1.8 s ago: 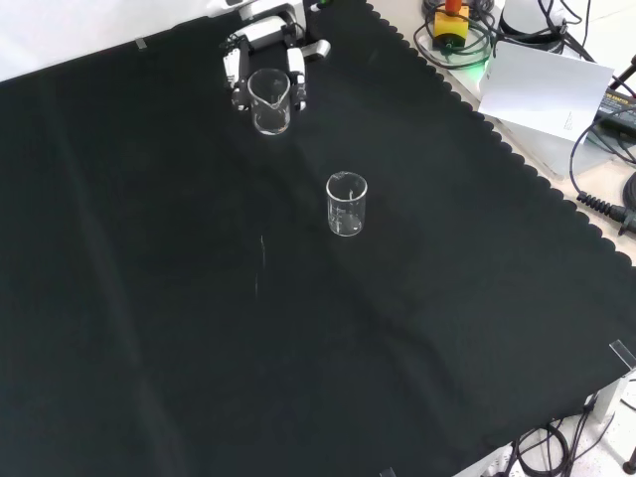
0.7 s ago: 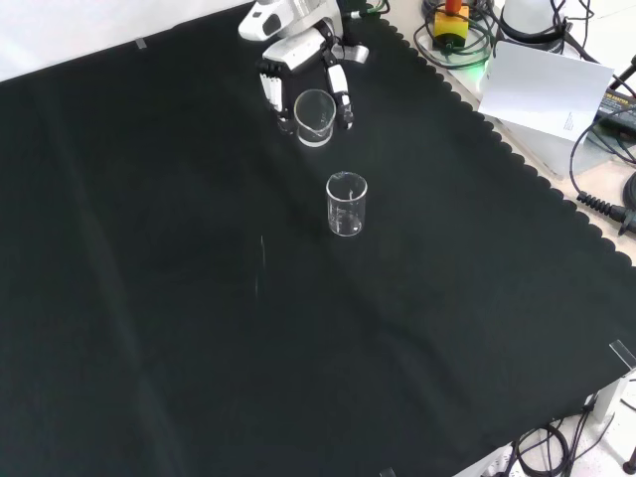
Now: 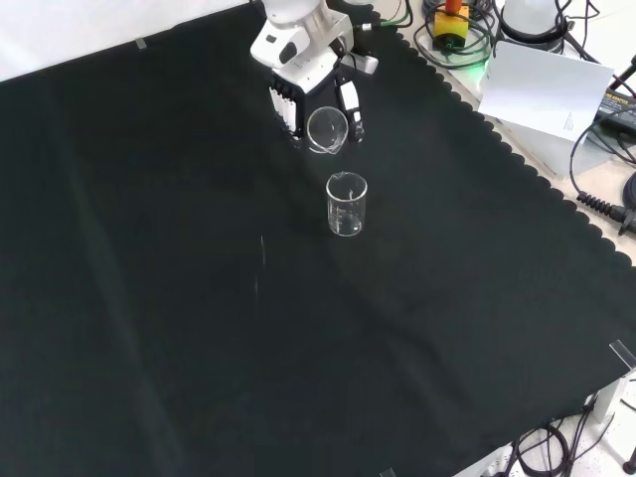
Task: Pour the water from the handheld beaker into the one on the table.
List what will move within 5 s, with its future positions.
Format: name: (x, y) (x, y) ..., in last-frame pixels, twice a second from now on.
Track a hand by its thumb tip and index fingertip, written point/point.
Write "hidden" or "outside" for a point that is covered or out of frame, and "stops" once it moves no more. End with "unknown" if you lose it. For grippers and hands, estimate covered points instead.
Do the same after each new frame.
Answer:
clear glass beaker: (327, 130) (330, 137) (335, 141) (341, 145) (345, 149) (347, 151) (348, 153) (347, 153) stops
white five-fingered robot hand: (358, 137)/(298, 143) (361, 143)/(301, 150) (366, 146)/(306, 154) (371, 149)/(311, 159) (375, 153)/(316, 163) (376, 155)/(317, 166) (376, 156)/(318, 168) (375, 155)/(316, 167) (372, 154)/(313, 166) stops

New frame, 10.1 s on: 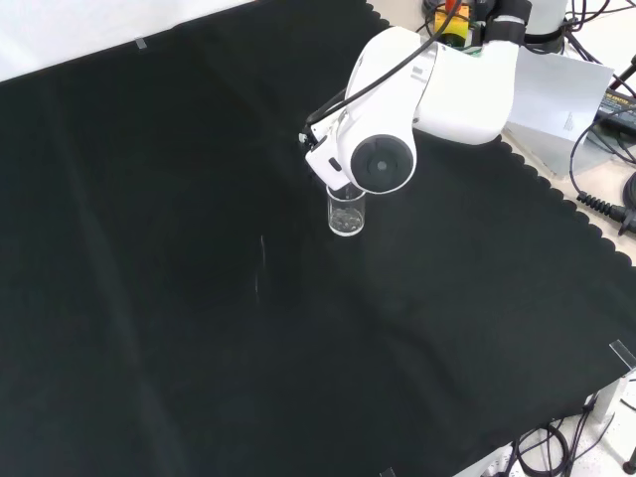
clear glass beaker: hidden hidden hidden hidden hidden hidden hidden (346, 151) (345, 148) (338, 145) (329, 139)
white five-fingered robot hand: (375, 156)/(319, 169) (374, 156)/(318, 169) (374, 157)/(318, 170) (373, 157)/(318, 170) (373, 155)/(316, 168) (373, 155)/(317, 168) (374, 154)/(317, 167) (374, 151)/(316, 164) (373, 149)/(313, 161) (366, 147)/(305, 158) (357, 143)/(296, 152)

